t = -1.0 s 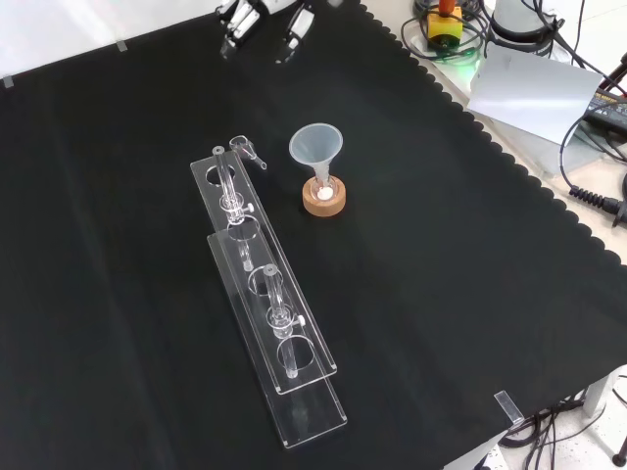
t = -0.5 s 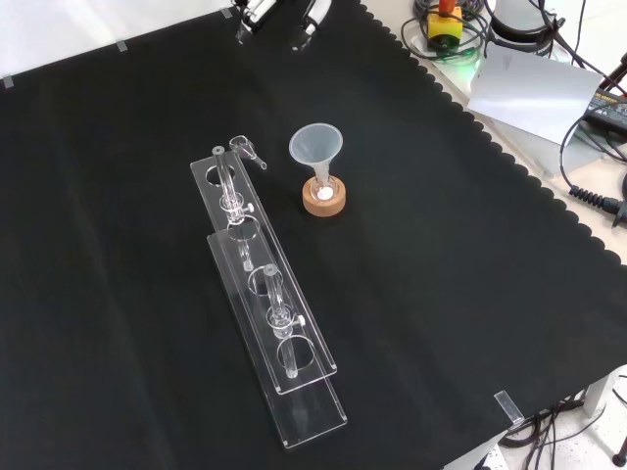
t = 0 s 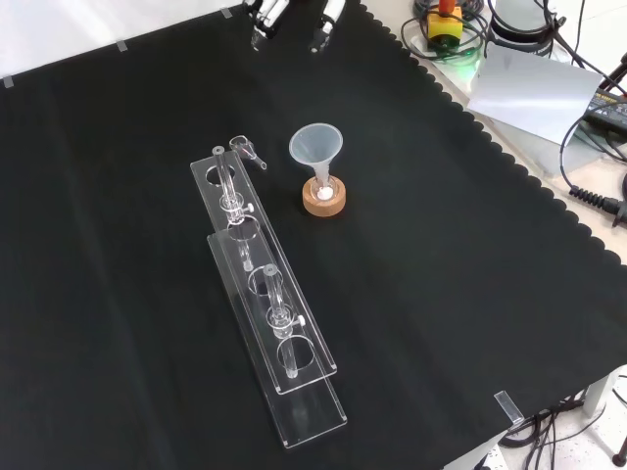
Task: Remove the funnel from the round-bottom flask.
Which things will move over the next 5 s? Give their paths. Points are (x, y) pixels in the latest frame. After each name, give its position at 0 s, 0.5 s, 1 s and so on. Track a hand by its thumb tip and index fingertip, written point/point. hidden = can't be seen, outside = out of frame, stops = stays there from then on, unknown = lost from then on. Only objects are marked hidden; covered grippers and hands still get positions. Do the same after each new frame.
translucent plastic funnel: (317, 151) (317, 151) (317, 151) (317, 151) (317, 151) (317, 151) (318, 150) (320, 149) (322, 147) (319, 131) (315, 113)
white five-fingered robot hand: (315, 51)/(257, 48) (332, 74)/(262, 79) (344, 103)/(269, 117) (355, 124)/(278, 143) (360, 134)/(286, 156) (359, 141)/(288, 164) (358, 146)/(289, 169) (357, 147)/(291, 170) (357, 148)/(292, 170) (354, 134)/(288, 154) (351, 119)/(282, 137)

